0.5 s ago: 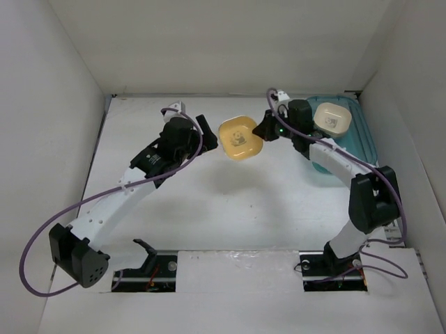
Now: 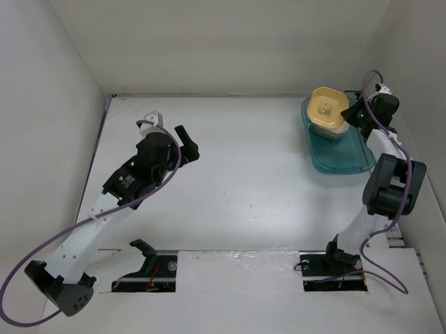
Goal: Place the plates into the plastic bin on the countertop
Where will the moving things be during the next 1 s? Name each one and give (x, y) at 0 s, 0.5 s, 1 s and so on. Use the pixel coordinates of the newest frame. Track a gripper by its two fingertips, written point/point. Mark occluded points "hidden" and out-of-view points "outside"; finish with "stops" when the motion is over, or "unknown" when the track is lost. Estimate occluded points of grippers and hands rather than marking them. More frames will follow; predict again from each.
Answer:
robot's left gripper: (171, 155)/(196, 146) (169, 164)/(195, 157) (165, 164)/(192, 156)
robot's right gripper: (342, 112)/(342, 112) (340, 105)/(357, 116) (314, 96)/(332, 102)

